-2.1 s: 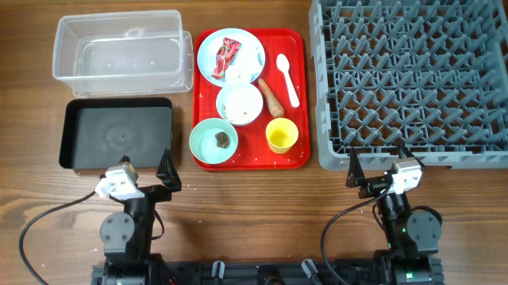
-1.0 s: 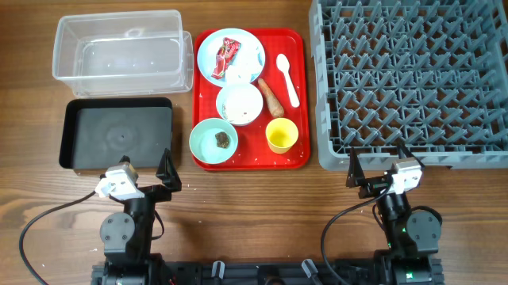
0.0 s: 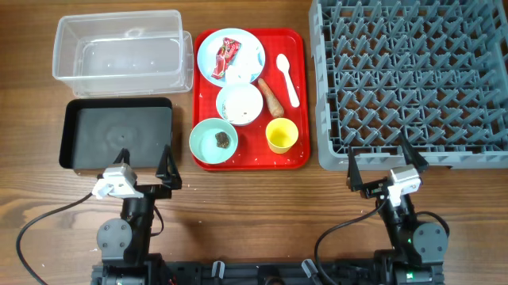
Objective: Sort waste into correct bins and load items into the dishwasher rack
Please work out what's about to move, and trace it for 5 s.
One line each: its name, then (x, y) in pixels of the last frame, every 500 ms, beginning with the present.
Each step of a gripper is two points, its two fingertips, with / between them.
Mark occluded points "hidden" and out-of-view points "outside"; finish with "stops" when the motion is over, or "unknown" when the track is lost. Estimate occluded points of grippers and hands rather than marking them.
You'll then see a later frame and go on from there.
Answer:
light blue bowl: (239, 104) (239, 104) (239, 104) (239, 104) (239, 104) (243, 103) (246, 101) (247, 98) (207, 96) (158, 103) (142, 109)
white rice: (239, 107) (239, 107) (239, 107) (239, 107) (239, 107) (244, 107) (246, 107) (246, 104) (206, 101) (154, 106) (137, 122)
robot's left gripper: (128, 149)/(167, 146) (130, 133)/(170, 133) (143, 86)/(182, 83) (190, 53)/(227, 52) (248, 70)/(279, 78) (263, 101)/(281, 103) (270, 100)/(270, 100) (269, 100)/(269, 100) (233, 81)/(233, 81) (166, 84)/(166, 84) (141, 104)/(141, 104)
robot's right gripper: (350, 147)/(397, 133) (352, 131)/(403, 111) (337, 98)/(380, 75) (335, 84)/(375, 67) (336, 85)/(374, 74) stops

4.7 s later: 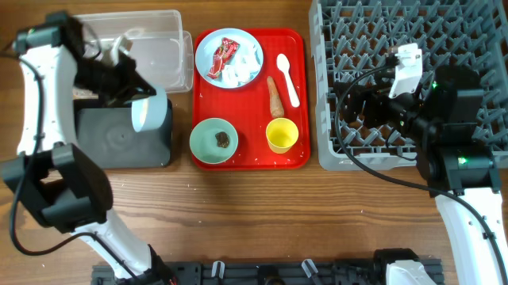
light blue bowl: (149, 109) (136, 109) (125, 108) (128, 102) (160, 95) (192, 87) (220, 83) (234, 92) (248, 101) stops
white rice: (143, 113) (133, 128) (125, 140) stops
robot's left gripper: (155, 94)/(155, 94) (135, 106)/(135, 106) (111, 99)/(111, 99) (106, 96)/(106, 95) (128, 88)/(128, 88) (158, 71)/(158, 71) (240, 82)/(240, 82) (253, 102)/(256, 103) (229, 115)/(247, 115) (234, 135)/(245, 134) (237, 140)/(240, 140)

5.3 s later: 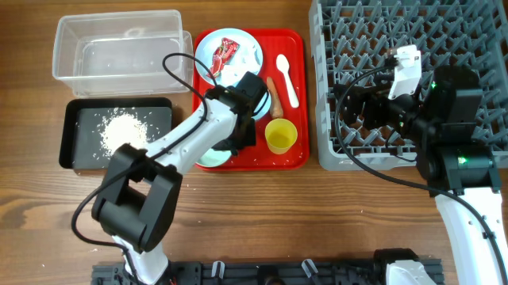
green bowl: (211, 144) (194, 123) (163, 114) (151, 110) (162, 110) (180, 114) (216, 133) (215, 134) stops
robot's left gripper: (234, 144)/(234, 144) (214, 114)/(214, 114) (157, 100)/(157, 100) (142, 100)/(142, 100) (131, 98)/(131, 98) (189, 99)/(189, 99) (235, 131)/(235, 131) (234, 133)/(249, 134) (242, 118)/(266, 120) (263, 131)/(275, 134) (274, 131)/(274, 131)

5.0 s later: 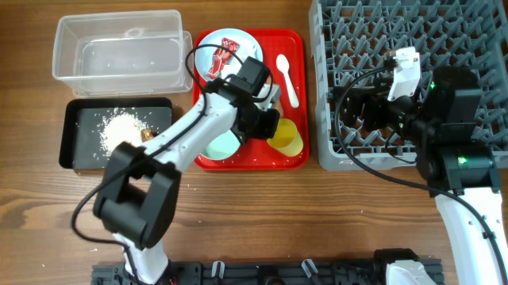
yellow cup: (285, 137) (272, 100) (266, 90) (265, 90) (263, 90) (277, 81) (296, 69) (326, 84) (358, 101) (360, 116) (352, 131)
robot's left gripper: (273, 133)/(273, 133) (254, 96)/(254, 96) (255, 90)/(255, 90) (255, 89)/(255, 89) (254, 88)/(254, 88) (254, 88)/(254, 88) (254, 89)/(254, 88) (243, 94)/(245, 93) (223, 97)/(227, 97) stops
robot's right gripper: (335, 90)/(372, 81) (307, 85)/(328, 61) (298, 94)/(298, 70) (277, 104)/(275, 84) (265, 106)/(265, 84) (263, 104)/(263, 85) (294, 84)/(297, 69) (337, 76)/(346, 79) (362, 96)/(388, 103) (352, 124)/(378, 130) (342, 126)/(373, 132)

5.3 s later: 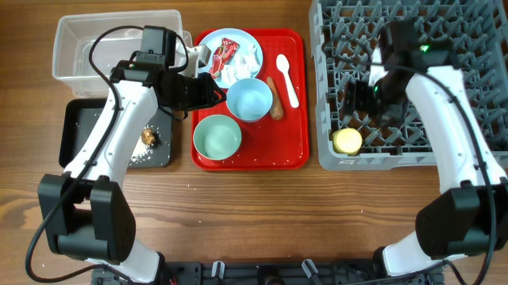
light blue bowl: (249, 100) (249, 100) (249, 100) (248, 96) (261, 84) (331, 27) (409, 4) (391, 7) (373, 9) (364, 7) (360, 3)
robot's left gripper: (220, 98)/(225, 97) (211, 98)/(215, 96) (175, 97)/(183, 92) (172, 99)/(181, 93) (170, 100)/(183, 91) stops
robot's right gripper: (343, 111)/(374, 117) (295, 56)/(323, 59) (264, 87)/(278, 88) (268, 92)/(270, 92) (275, 96)/(275, 96) (384, 12)/(385, 12) (413, 8)/(414, 8) outside outside outside (338, 14)/outside

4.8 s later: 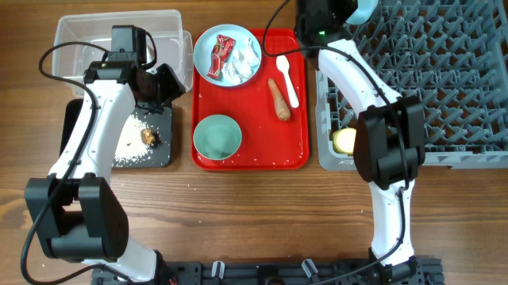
light blue bowl: (359, 5) (362, 0) hidden (361, 0) (358, 0) (356, 1) (356, 2) (356, 3) hidden hidden (375, 3)
robot's right gripper: (345, 3)/outside (328, 16)/outside (302, 16)/outside outside outside/(377, 6) (363, 4)/(374, 14) (372, 9)/(373, 9) (383, 10)/(383, 10) outside outside outside

